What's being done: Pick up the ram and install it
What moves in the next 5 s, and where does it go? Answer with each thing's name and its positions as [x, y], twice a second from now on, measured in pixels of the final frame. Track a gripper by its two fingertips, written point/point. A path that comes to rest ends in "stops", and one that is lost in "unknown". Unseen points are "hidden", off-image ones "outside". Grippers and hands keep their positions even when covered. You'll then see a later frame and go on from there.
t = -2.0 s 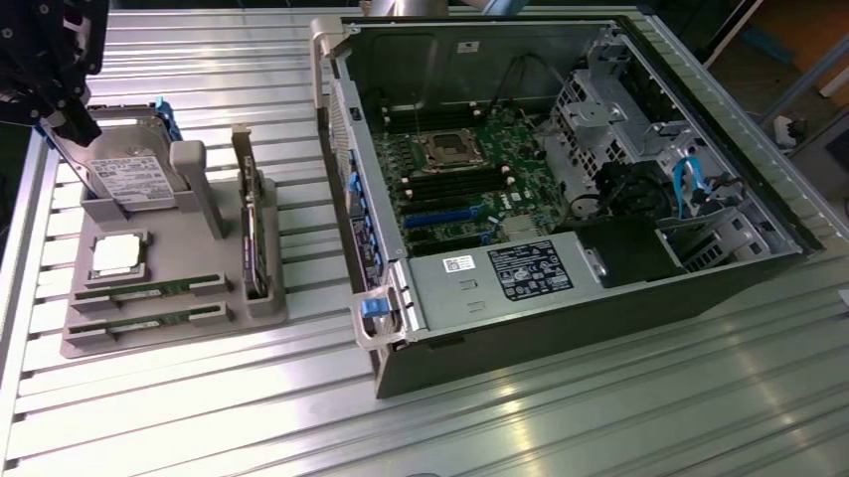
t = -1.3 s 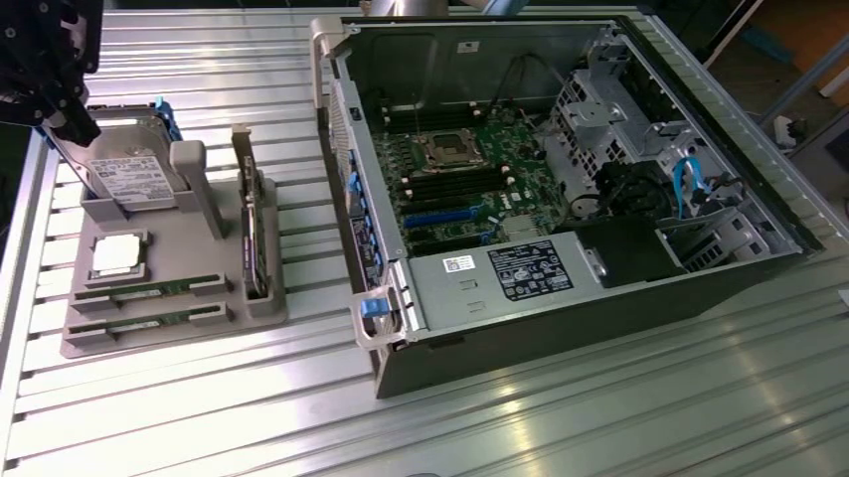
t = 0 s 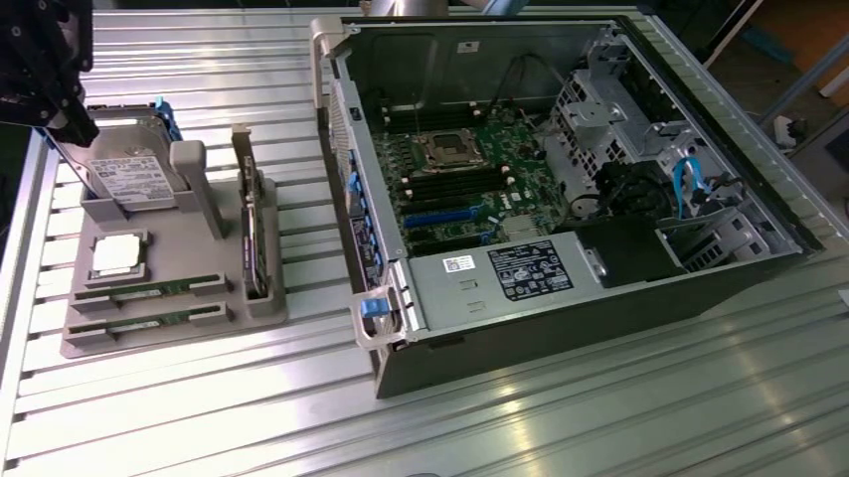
black robot gripper: [88, 140]/[80, 103] [87, 140]/[79, 104] [86, 141]/[78, 106] [85, 142]/[77, 107] [85, 142]/[75, 109] [84, 143]/[74, 111] [84, 143]/[74, 111] [84, 143]/[74, 111] [83, 145]/[75, 114] [82, 148]/[76, 120] [80, 155]/[77, 129]

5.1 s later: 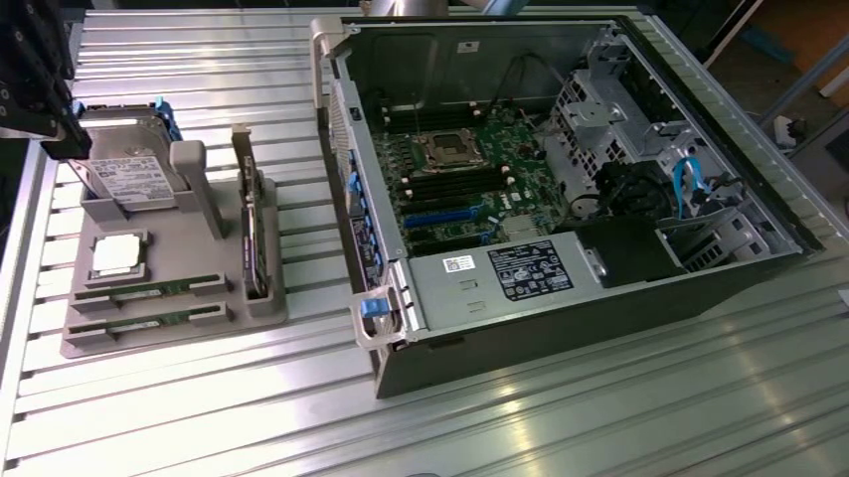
black robot gripper: [80, 156]/[77, 131] [79, 162]/[78, 135] [79, 167]/[80, 140] [79, 172]/[81, 144] [79, 178]/[83, 149] [81, 186]/[85, 157] [83, 194]/[88, 165] [85, 203]/[90, 174] [88, 211]/[93, 182] [91, 220]/[96, 191] [94, 229]/[100, 201]

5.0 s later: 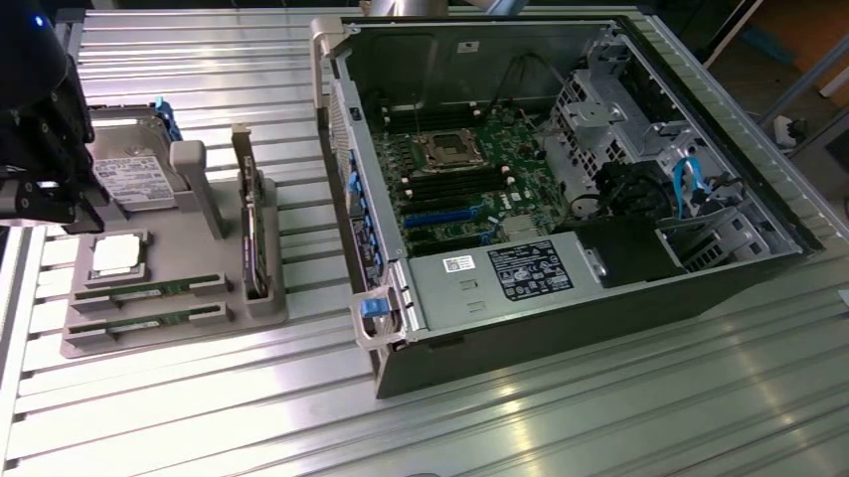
black robot gripper: [94, 229]/[100, 201] [97, 238]/[102, 210] [101, 247]/[105, 219] [104, 255]/[108, 228] [108, 266]/[113, 238] [112, 273]/[116, 245] [115, 281]/[119, 253] [118, 287]/[122, 259] [120, 293]/[124, 264] [123, 298]/[127, 270] [125, 304]/[129, 275]

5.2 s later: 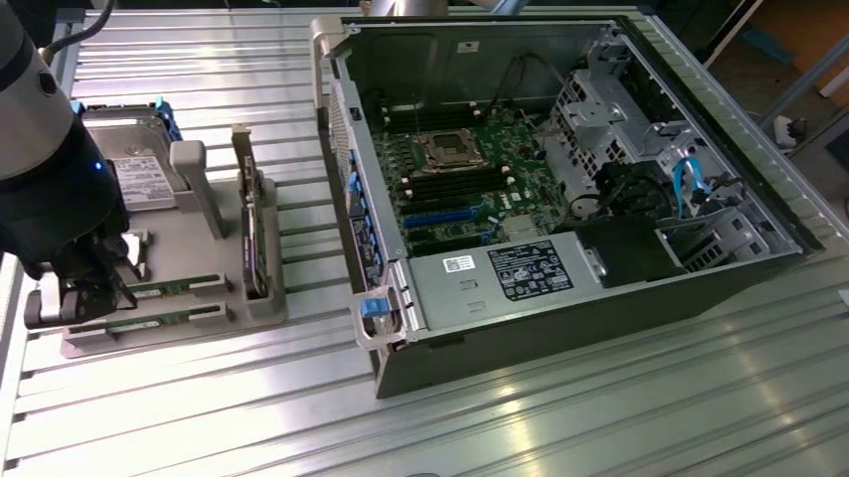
black robot gripper: [126, 306]/[130, 277] [127, 306]/[131, 277] [128, 306]/[132, 277] [133, 306]/[136, 277] [137, 305]/[140, 277] [142, 305]/[144, 277] [146, 305]/[149, 277] [151, 309]/[154, 281] [155, 313]/[158, 285] stops

